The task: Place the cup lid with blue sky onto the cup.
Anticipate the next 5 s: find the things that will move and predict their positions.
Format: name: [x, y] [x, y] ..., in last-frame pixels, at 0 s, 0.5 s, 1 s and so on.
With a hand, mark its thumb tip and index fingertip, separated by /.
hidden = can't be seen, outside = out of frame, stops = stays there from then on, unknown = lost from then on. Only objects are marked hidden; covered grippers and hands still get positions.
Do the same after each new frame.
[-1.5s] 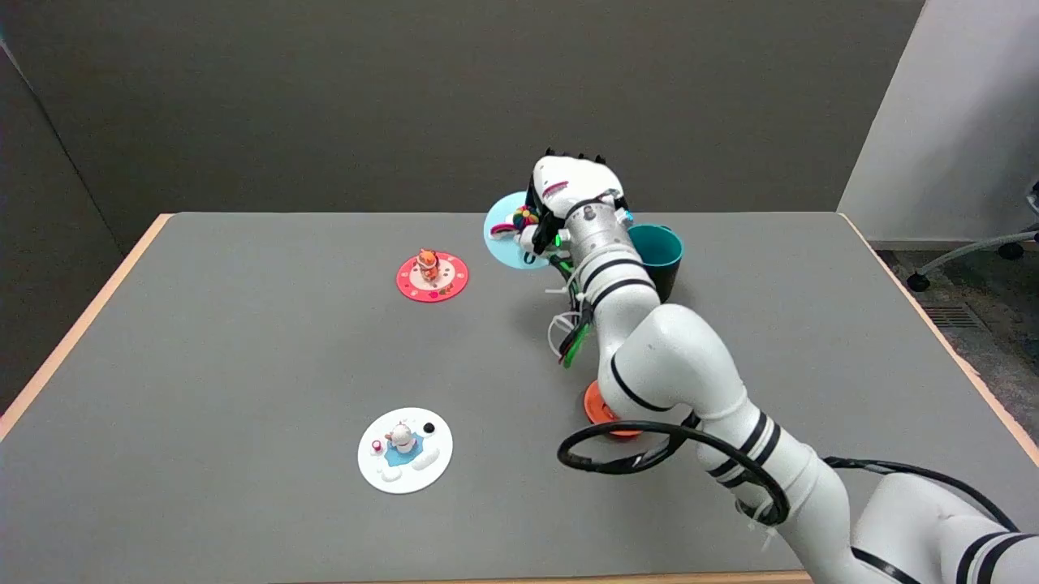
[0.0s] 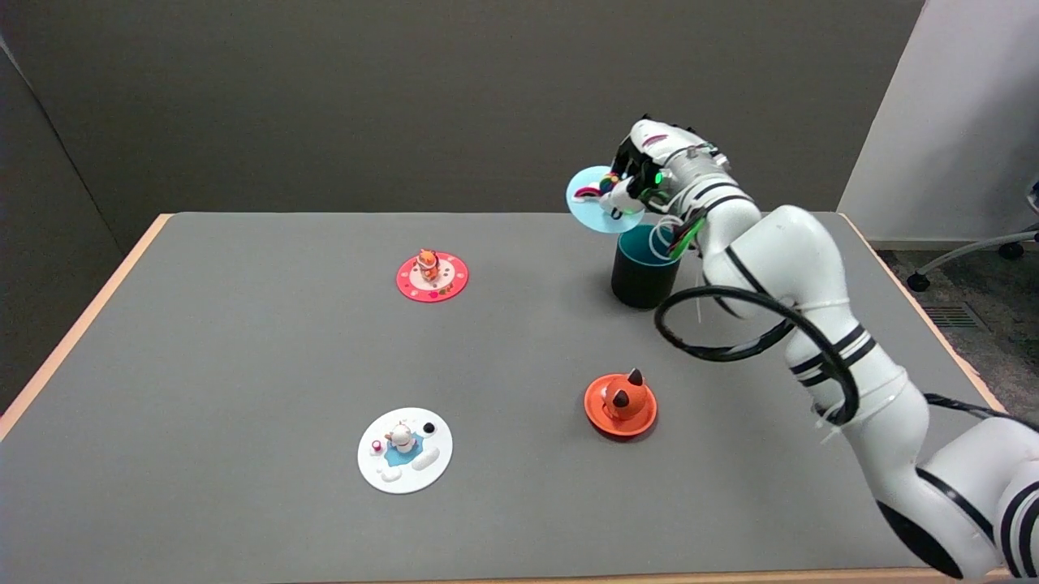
light blue cup lid: [604, 198] [626, 208] [643, 219] [636, 227] [636, 227] [644, 230] [656, 238] stops
white five-fingered robot hand: [607, 204]/[617, 177] [629, 213]/[638, 186] [646, 221]/[654, 195] [638, 228]/[646, 201] [638, 227]/[646, 201] [646, 229]/[654, 204] [656, 235]/[666, 211] stops

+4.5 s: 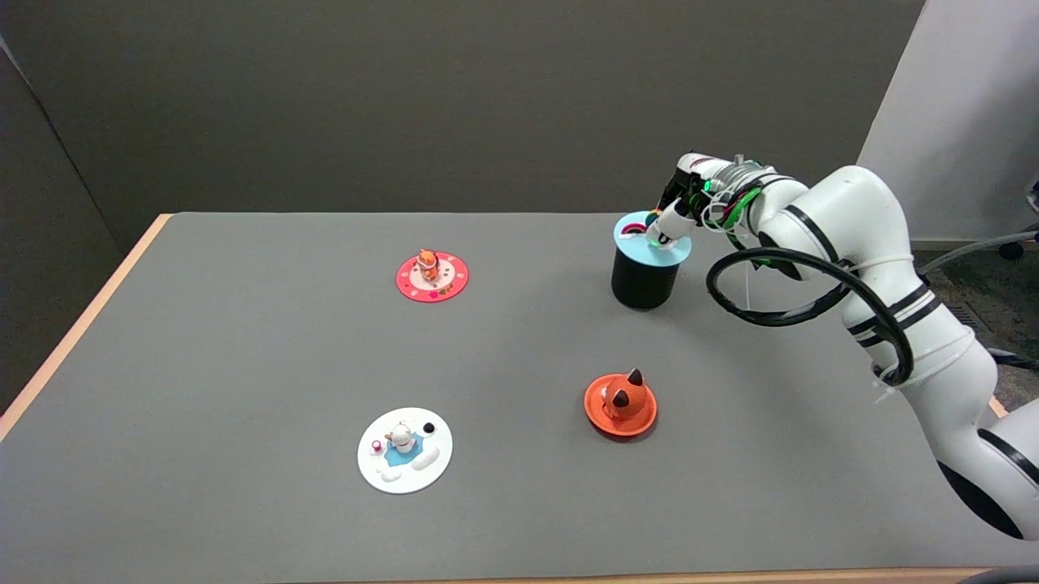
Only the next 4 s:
white five-fingered robot hand: [653, 234]/[662, 209] [653, 233]/[661, 209] [652, 231]/[661, 209] [649, 229]/[662, 208] [645, 226]/[662, 206] [643, 226]/[660, 201] [635, 223]/[651, 183] [595, 214]/[608, 161] [555, 219]/[563, 157]

